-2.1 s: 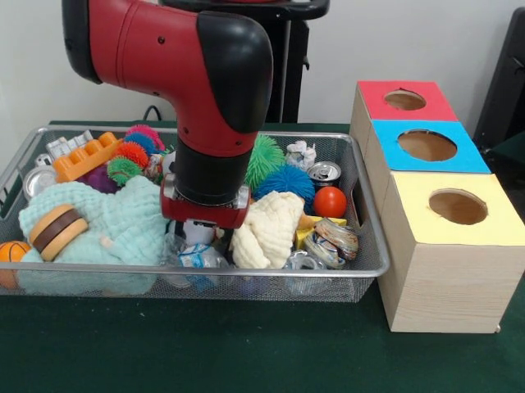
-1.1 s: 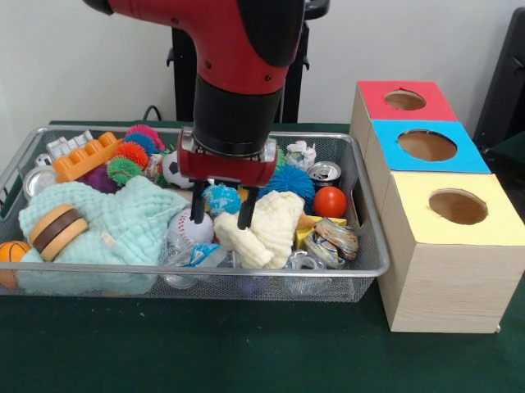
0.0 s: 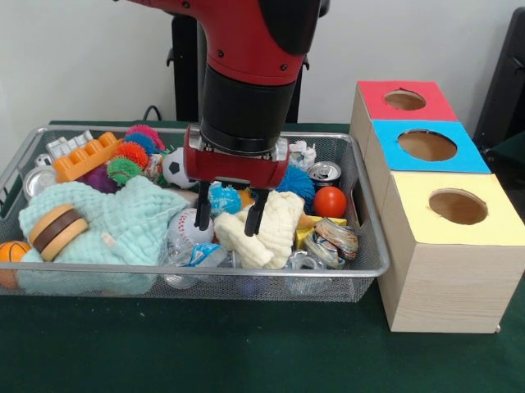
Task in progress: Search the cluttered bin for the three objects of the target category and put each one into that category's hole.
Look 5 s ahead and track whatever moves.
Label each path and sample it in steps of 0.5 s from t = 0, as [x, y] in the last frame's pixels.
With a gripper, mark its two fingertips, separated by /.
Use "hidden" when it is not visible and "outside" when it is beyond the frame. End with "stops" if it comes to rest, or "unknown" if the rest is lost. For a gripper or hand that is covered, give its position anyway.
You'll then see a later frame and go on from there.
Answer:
crushed clear plastic bottle with blue label: [197, 255] [197, 255] [197, 255] [197, 255] [197, 258] [194, 259] [185, 259] [187, 259] [188, 260] [187, 259] [191, 255]
gripper: [239, 232]/[204, 228] [239, 232]/[203, 229] [237, 237]/[202, 234] [237, 250]/[203, 247] [228, 250]/[195, 247] [201, 245]/[168, 240] [189, 248]/[156, 242] [191, 259]/[158, 253] [191, 263]/[158, 258] [187, 260]/[154, 254] [199, 244]/[167, 238]

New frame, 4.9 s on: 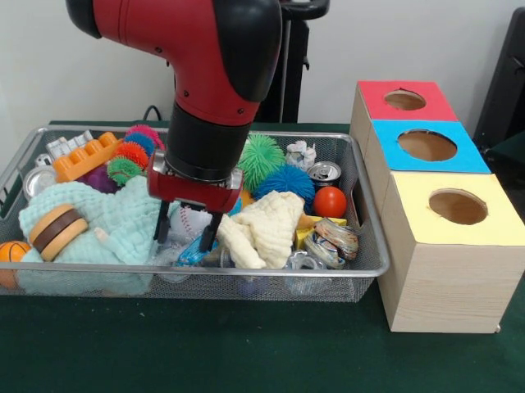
crushed clear plastic bottle with blue label: [189, 255] [198, 257] [202, 262] [202, 262] [201, 262] [197, 264] [194, 264] [193, 264] [193, 263] stops
gripper: [193, 248]/[161, 242] [230, 233]/[199, 225] [243, 237]/[213, 226] [229, 241]/[199, 230] [215, 241]/[185, 229] [212, 253]/[182, 242] [213, 260]/[183, 249] [213, 259]/[183, 248] [207, 256]/[177, 245] [204, 246]/[173, 235] [205, 237]/[171, 224]

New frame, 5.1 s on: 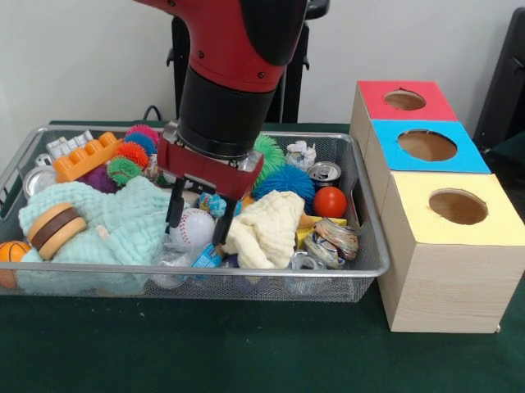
gripper: [206, 238]/[172, 225] [212, 260]/[178, 249] [221, 286]/[187, 277] [220, 296]/[186, 289] [222, 293]/[186, 286] [224, 276]/[187, 270] [189, 266]/[153, 260] [163, 271]/[128, 268] [168, 259]/[134, 257] [177, 241]/[145, 241] [189, 243]/[157, 244]

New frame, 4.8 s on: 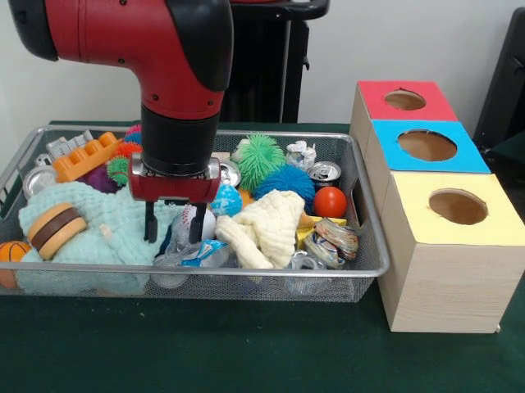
crushed clear plastic bottle with blue label: [199, 256] [205, 258] [207, 260] [214, 257] [219, 259] [223, 254] [221, 259] [232, 259] [259, 260] stops
cream cloth: [262, 228] [264, 228] [264, 228] [266, 228] [270, 228] [272, 228] [270, 228] [273, 228] [288, 228] [299, 229] [300, 223]
gripper: [181, 241]/[149, 241] [190, 246]/[158, 247] [190, 249]/[158, 251] [198, 247]/[166, 249] [210, 243]/[179, 246] [222, 236]/[192, 240] [220, 230]/[189, 234] [226, 231]/[194, 236] [252, 228]/[222, 235] [301, 218]/[273, 230] [342, 209]/[318, 223]

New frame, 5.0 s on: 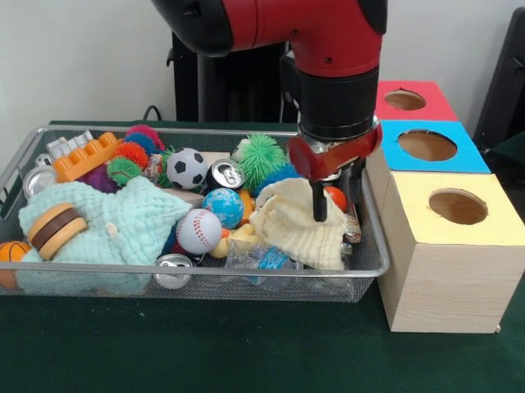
cream cloth: [300, 223] [281, 228] stops
gripper: [347, 207]/[323, 221] [369, 193]/[347, 208] [370, 171]/[351, 189] [385, 183]/[369, 203] [410, 206]/[395, 227] [405, 219]/[390, 243] [394, 225]/[381, 250] [386, 242]/[374, 268] [375, 261]/[364, 289] [356, 268]/[344, 297] [343, 243]/[330, 272]

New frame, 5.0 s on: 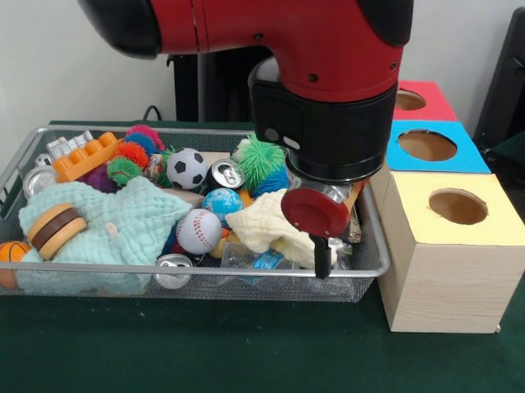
gripper: [343, 245]/[331, 274] [333, 233]/[319, 262] [307, 242]/[291, 271] [278, 259]/[262, 289] [233, 229]/[215, 256] [209, 180]/[191, 204] [250, 191]/[237, 213] [272, 190]/[262, 212] [277, 192]/[268, 213] [289, 201]/[281, 222] [293, 199]/[285, 219]

